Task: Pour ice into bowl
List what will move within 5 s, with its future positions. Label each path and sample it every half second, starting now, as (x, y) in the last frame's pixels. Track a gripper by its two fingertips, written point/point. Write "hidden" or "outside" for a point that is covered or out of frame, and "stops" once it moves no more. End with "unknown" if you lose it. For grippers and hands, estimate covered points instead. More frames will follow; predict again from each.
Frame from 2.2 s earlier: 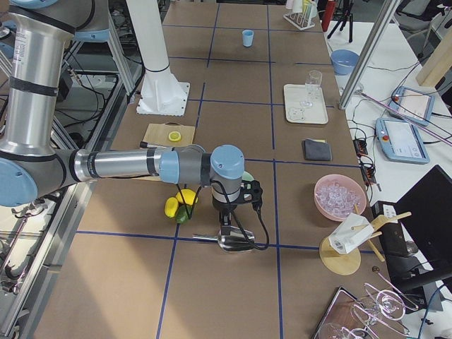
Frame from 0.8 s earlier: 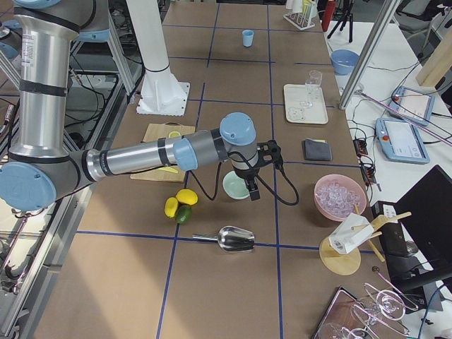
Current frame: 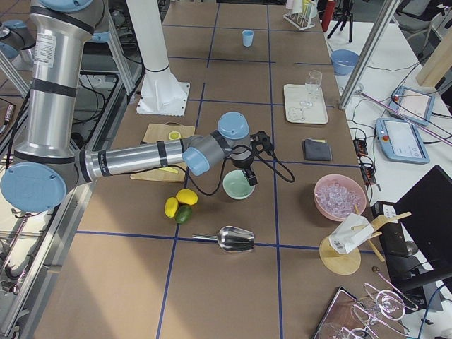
pale green bowl: (239, 184) (239, 184) (239, 183) (241, 170) (242, 157) (244, 129) (245, 94) (244, 75) (243, 78) (241, 81) (240, 83)
robot's right gripper: (243, 164)/(252, 183) (240, 176)/(246, 195) (235, 186)/(240, 204) (236, 192)/(238, 200) (242, 175)/(242, 176) (251, 126)/(251, 126) (245, 90)/(245, 90) (243, 84)/(243, 84) (239, 91)/(239, 91) (240, 90)/(240, 91) (247, 79)/(247, 89)

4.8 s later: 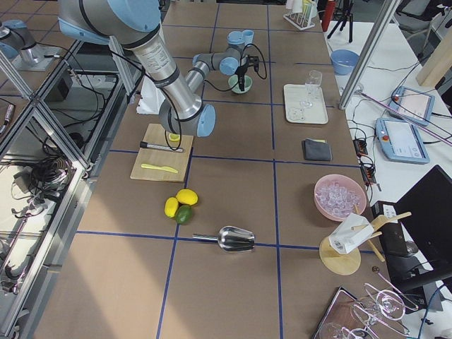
robot's left gripper: outside outside outside outside outside/(261, 2) (255, 7)/(251, 13) (243, 21)/(241, 27) (238, 30)/(237, 36) (240, 35)/(239, 41) (242, 39)/(241, 45) (244, 40)/(243, 46)
robot's right gripper: (242, 84)/(242, 91) (256, 78)/(256, 90) (269, 100)/(275, 113) (276, 143)/(286, 160) (261, 175)/(272, 194) (257, 180)/(267, 200) (257, 181)/(267, 201) (255, 182)/(264, 202) stops

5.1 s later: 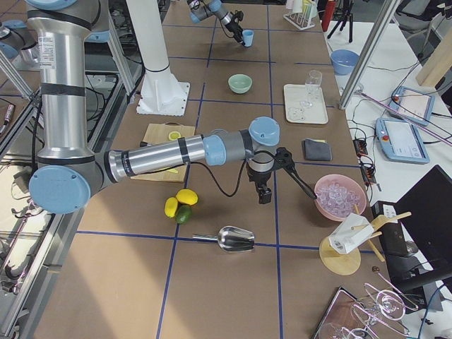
light blue cup: (248, 38) (248, 38) (250, 36) (255, 31) (262, 29) (266, 35) (261, 44) (256, 54) (253, 58) (251, 59) (250, 61)
robot's left gripper: (244, 39)/(243, 46) (246, 38)/(245, 44) (247, 39)/(246, 44) (253, 33)/(251, 38) (263, 26)/(259, 34) (271, 32)/(267, 40) (269, 38)/(265, 47) (261, 52)/(256, 63) (254, 56)/(250, 66) stops
robot's right gripper: (252, 182)/(262, 202) (253, 181)/(262, 201) (253, 181)/(262, 202) (253, 181)/(263, 202) (253, 182)/(263, 202) (252, 184)/(261, 205) (248, 189)/(256, 210) (246, 192)/(253, 213) (245, 193)/(252, 215) stops

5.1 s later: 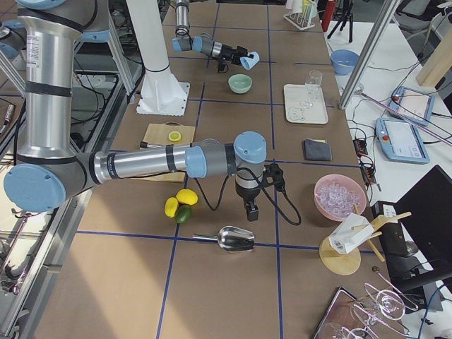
light blue cup: (249, 61) (248, 61) (247, 62) (246, 61) (246, 60) (248, 54) (250, 46) (253, 40) (260, 38) (267, 37) (267, 33)
robot's left gripper: (252, 59)/(248, 64) (249, 61)/(246, 65) (248, 61)/(245, 65) (248, 61)/(245, 65) (248, 59)/(245, 64) (250, 47)/(248, 56) (252, 40)/(248, 52) (255, 39)/(252, 47) (258, 44)/(254, 51) (271, 43)/(268, 50) (266, 33)/(265, 39)

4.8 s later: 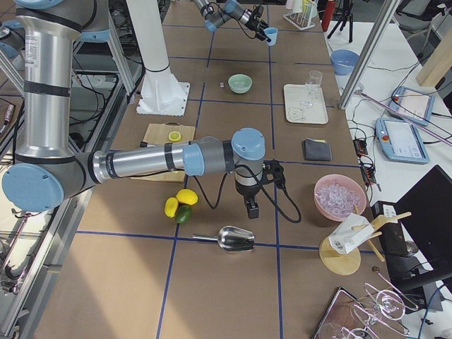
light blue cup: (271, 36) (262, 29) (259, 30) (255, 32) (251, 34) (249, 36) stops
robot's left gripper: (270, 37)/(269, 43) (260, 30)/(260, 35) (256, 31)/(256, 36) (252, 36)/(251, 41) (249, 35)/(249, 40) (247, 37)/(246, 42) (246, 36)/(245, 42) (248, 34)/(245, 41) (256, 23)/(252, 31) (266, 6)/(261, 16) outside
robot's right gripper: (245, 193)/(252, 215) (245, 192)/(252, 214) (245, 191)/(252, 213) (245, 191)/(252, 213) (245, 191)/(252, 213) (246, 191)/(252, 213) (246, 191)/(253, 213) (246, 191)/(253, 213) (246, 191)/(253, 213) (247, 186)/(254, 208) (251, 177)/(258, 199)

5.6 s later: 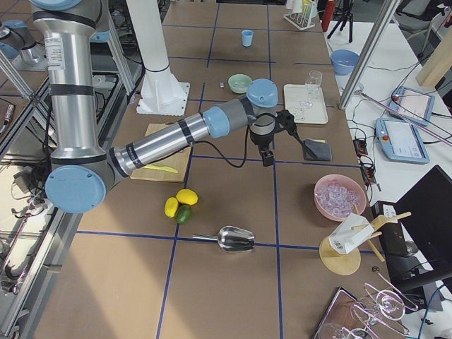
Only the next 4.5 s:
pale green bowl: (240, 83) (240, 83) (240, 83) (240, 83) (240, 83) (240, 83) (240, 83) (241, 80) (249, 89) (259, 99)
robot's right gripper: (257, 146)/(265, 166) (257, 103)/(265, 119) (246, 73)/(250, 88) (245, 69)/(246, 81) (245, 80)/(245, 90) (243, 85)/(244, 95) (240, 90)/(240, 92) (242, 87)/(242, 88) (255, 87)/(255, 87) (263, 115)/(263, 115)

